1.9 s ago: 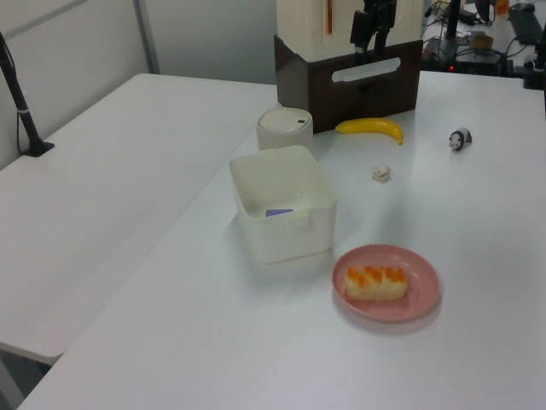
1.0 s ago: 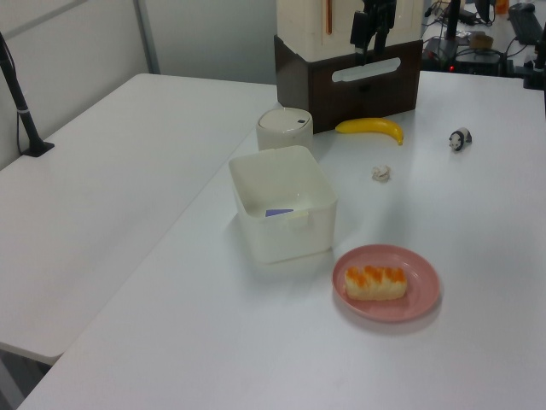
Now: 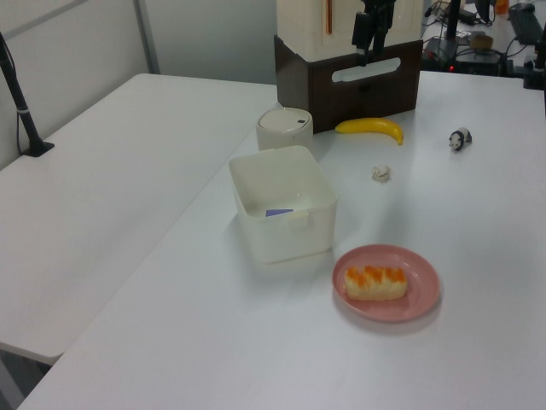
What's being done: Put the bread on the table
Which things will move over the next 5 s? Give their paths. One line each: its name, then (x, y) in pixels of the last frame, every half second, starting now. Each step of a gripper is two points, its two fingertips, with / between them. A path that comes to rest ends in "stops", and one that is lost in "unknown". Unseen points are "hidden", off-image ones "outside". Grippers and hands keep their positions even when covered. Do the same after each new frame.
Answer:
golden bread roll: (375, 284) (375, 284) (375, 284) (375, 284) (375, 284) (375, 284) (375, 284) (375, 284) (375, 283) (373, 278) (357, 234)
gripper: (377, 53)/(361, 66) (381, 64)/(368, 79) (383, 137)/(384, 161) (384, 181)/(390, 211) (376, 237)/(376, 274) (374, 237)/(374, 275) (373, 237)/(375, 276) (378, 250)/(383, 290) (380, 258)/(386, 295) (382, 275)/(383, 285) (362, 229)/(362, 234)

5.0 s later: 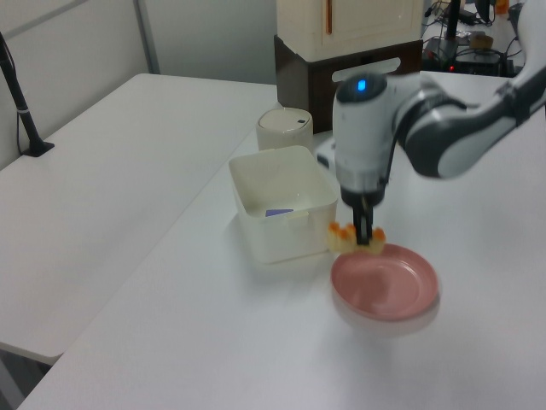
golden bread roll: (357, 239) (367, 175) (369, 132) (361, 153) (358, 174) (377, 179) stops
gripper: (364, 238)/(364, 242) (385, 160)/(385, 164) (377, 126)/(377, 128) (368, 161)/(367, 163) (366, 172)/(365, 176) (367, 155)/(360, 174) (362, 115)/(353, 133) (363, 74)/(350, 87) (372, 56)/(350, 64) (374, 54)/(352, 64) (380, 50)/(364, 63)

